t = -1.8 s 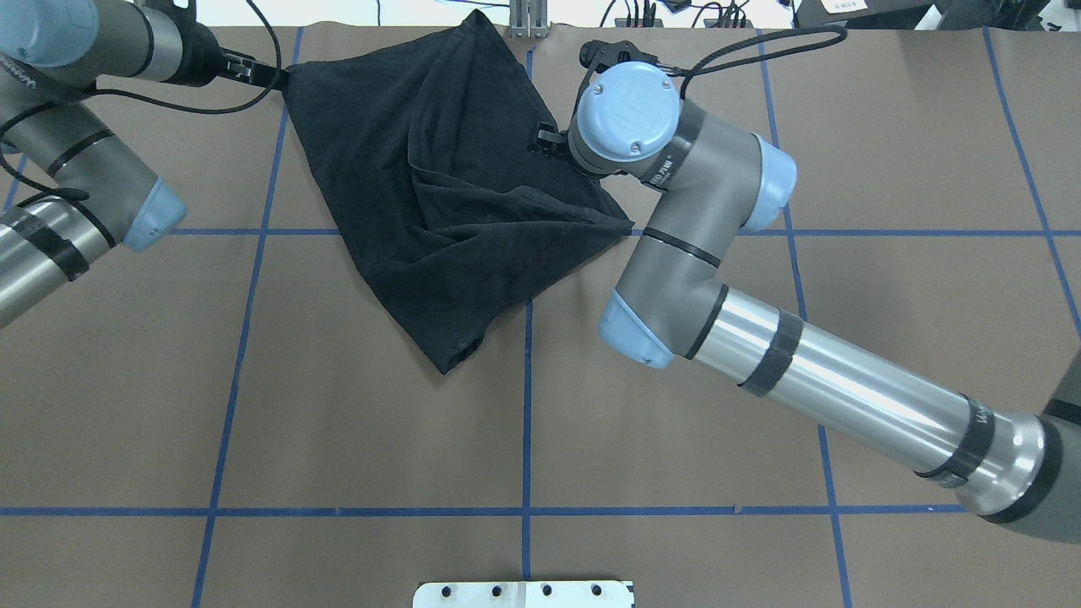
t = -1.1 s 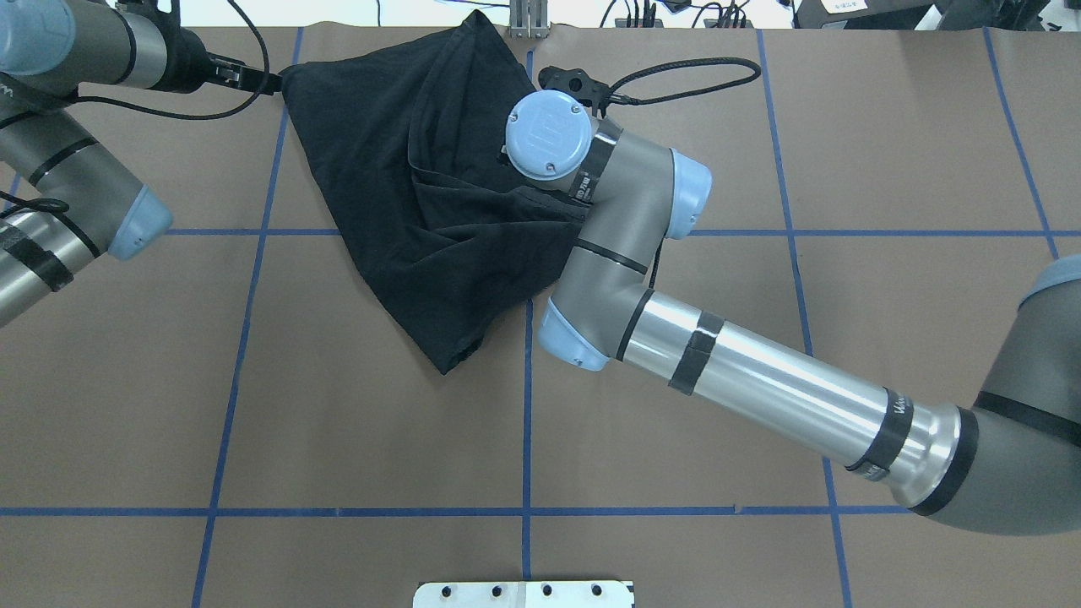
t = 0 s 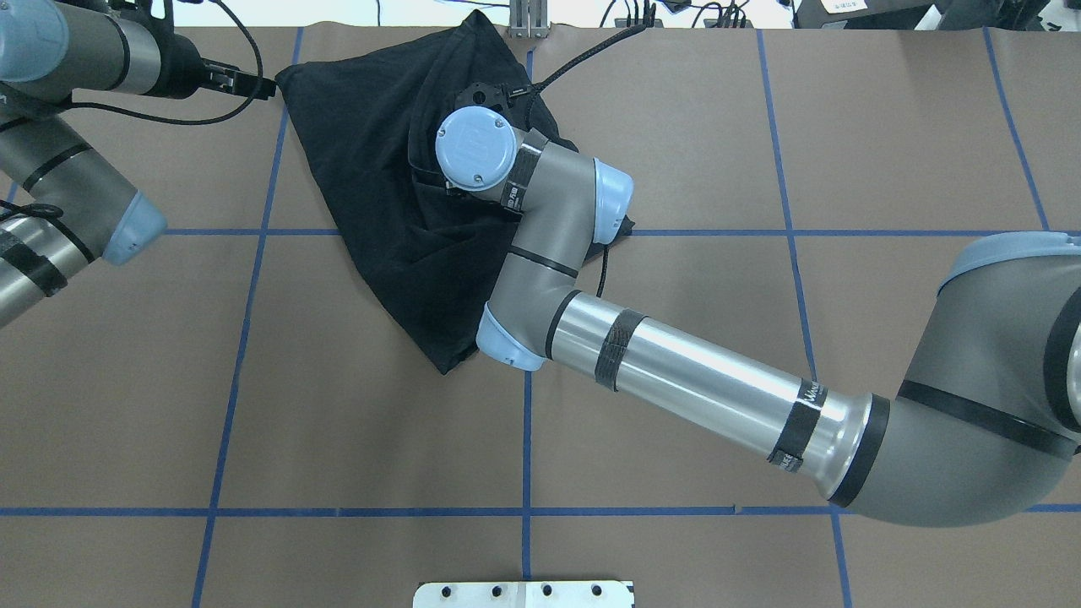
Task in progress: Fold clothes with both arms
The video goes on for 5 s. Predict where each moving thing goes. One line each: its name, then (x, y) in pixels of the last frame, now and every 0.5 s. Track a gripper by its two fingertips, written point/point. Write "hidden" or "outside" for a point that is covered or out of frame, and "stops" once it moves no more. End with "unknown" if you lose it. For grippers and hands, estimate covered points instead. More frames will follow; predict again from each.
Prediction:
black garment: (451, 182) (451, 182) (451, 182) (451, 182) (462, 182) (479, 187) stops
robot's right gripper: (481, 189)/(522, 183) (489, 202)/(519, 197) (499, 199)/(507, 198) (524, 184)/(525, 184) (605, 189)/(606, 189) (648, 225)/(649, 225) (639, 244)/(653, 246) (602, 229)/(658, 238) (599, 224)/(653, 245) (594, 215)/(639, 237) (608, 229)/(614, 232)

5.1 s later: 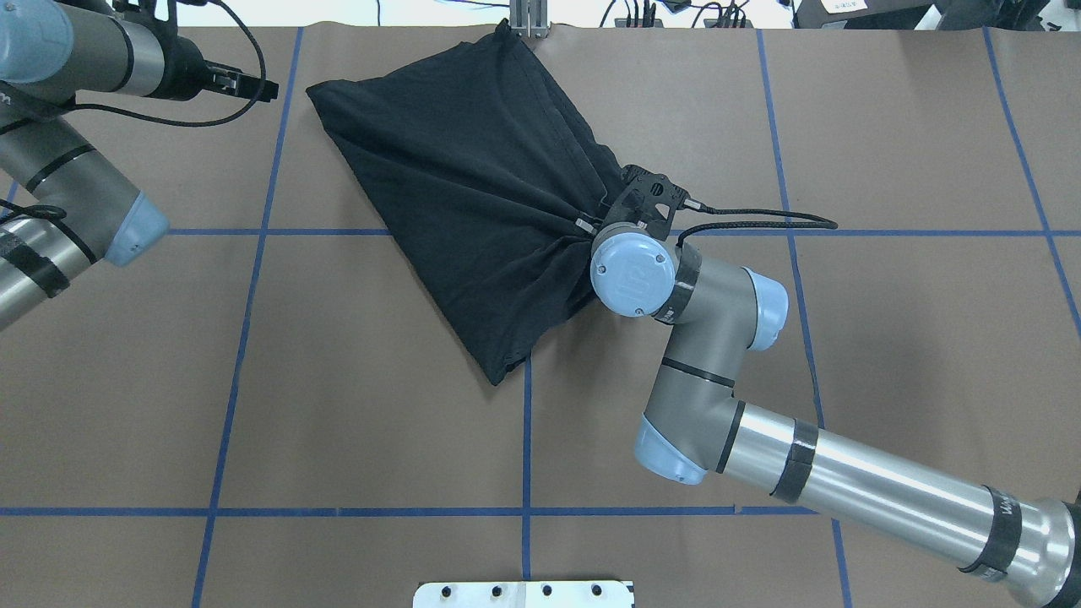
black garment: (481, 191) (488, 217) (493, 252) stops
robot's left gripper: (223, 73)/(276, 91) (223, 73)/(276, 91) (222, 74)/(276, 91) (224, 72)/(277, 90) (244, 87)/(297, 99) (321, 216)/(371, 219) (331, 331)/(384, 329) (350, 406)/(404, 397) (370, 438)/(416, 429) (381, 437)/(421, 430) (397, 409)/(399, 409)
robot's right gripper: (611, 232)/(614, 234) (595, 281)/(597, 282) (560, 345)/(562, 346) (551, 335)/(569, 341) (601, 284)/(673, 297) (647, 288)/(717, 293) (669, 286)/(739, 289) (669, 284)/(739, 287) (666, 283)/(736, 286) (665, 282)/(735, 286) (649, 280)/(719, 287)

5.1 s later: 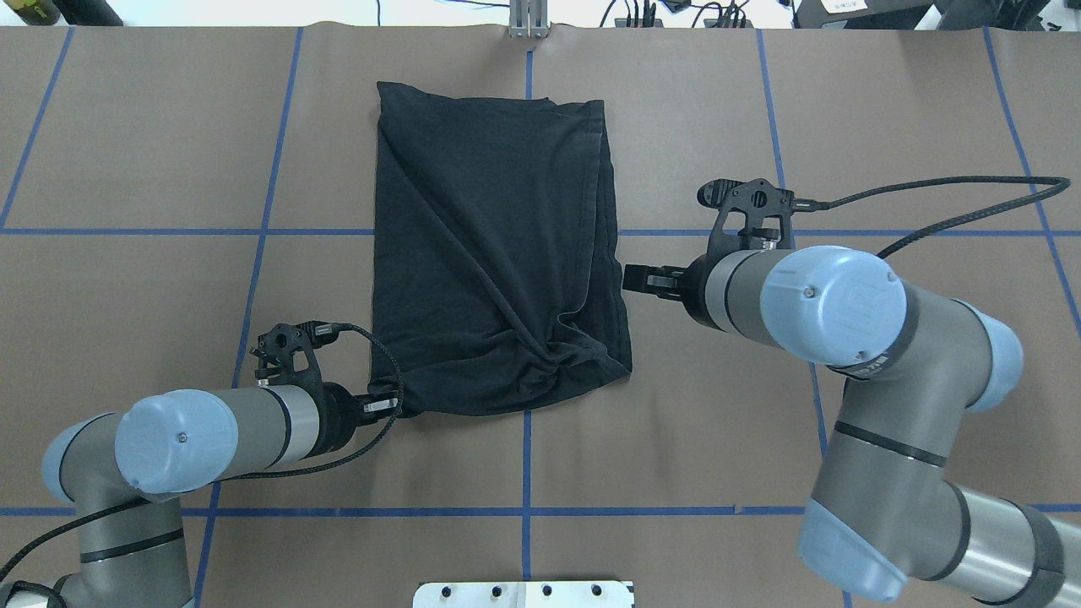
black garment: (495, 252) (495, 252) (495, 252) (495, 252) (495, 252) (494, 253) (493, 251) (496, 246) (505, 255) (520, 293) (527, 302)
robot's left gripper: (396, 405)/(397, 405) (397, 402)/(398, 402) (398, 402)/(400, 402) (398, 402)/(400, 401) (398, 401)/(399, 401) (398, 402)/(400, 401) (398, 402)/(399, 401) (402, 401)/(403, 401) (410, 402)/(412, 401) (426, 409)/(428, 409) (432, 339)/(434, 338)
robot's right gripper: (637, 278)/(705, 288) (584, 287)/(643, 314) (547, 312)/(595, 351) (527, 332)/(575, 373) (519, 349)/(566, 389) (507, 346)/(551, 387) (515, 348)/(532, 363) (529, 336)/(534, 340) (553, 330)/(559, 335) (568, 395)/(575, 400) (582, 345)/(589, 350)

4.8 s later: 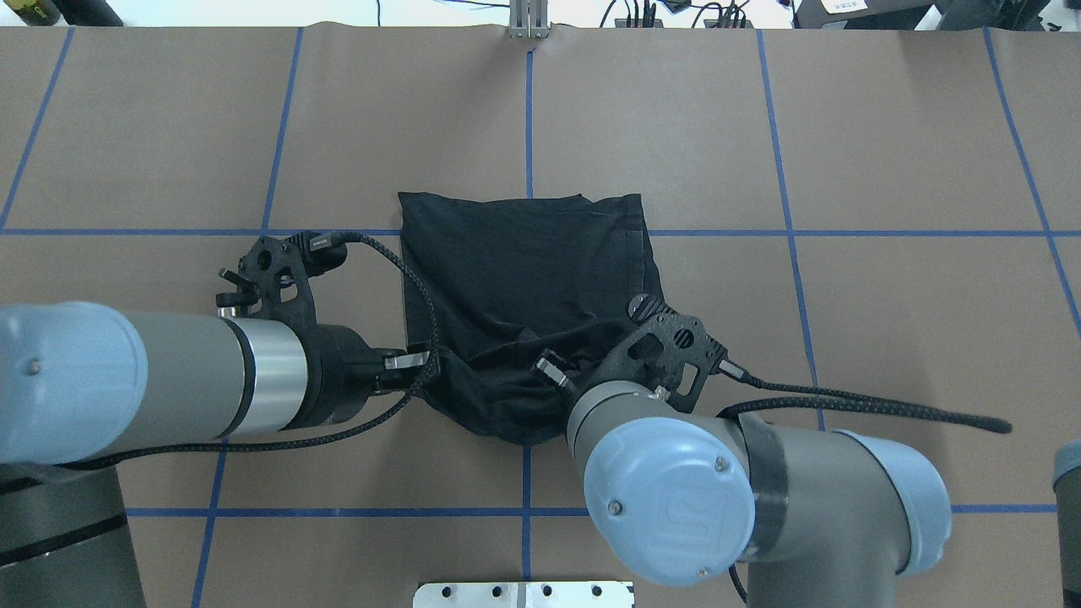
black garment: (529, 309) (524, 289) (521, 269) (525, 245) (526, 232) stops
robot's left gripper: (440, 374)/(441, 373) (427, 273)/(428, 273) (433, 206)/(434, 206) (417, 174)/(419, 173) (401, 160)/(438, 158) (374, 155)/(436, 156) (311, 153)/(377, 166) (171, 149)/(244, 174) (39, 168)/(113, 185) outside outside
robot's right gripper: (576, 380)/(583, 385) (573, 280)/(580, 284) (554, 203)/(560, 207) (551, 162)/(558, 165) (547, 125)/(591, 144) (550, 110)/(611, 133) (644, 117)/(710, 127) (868, 134)/(946, 123) outside outside outside

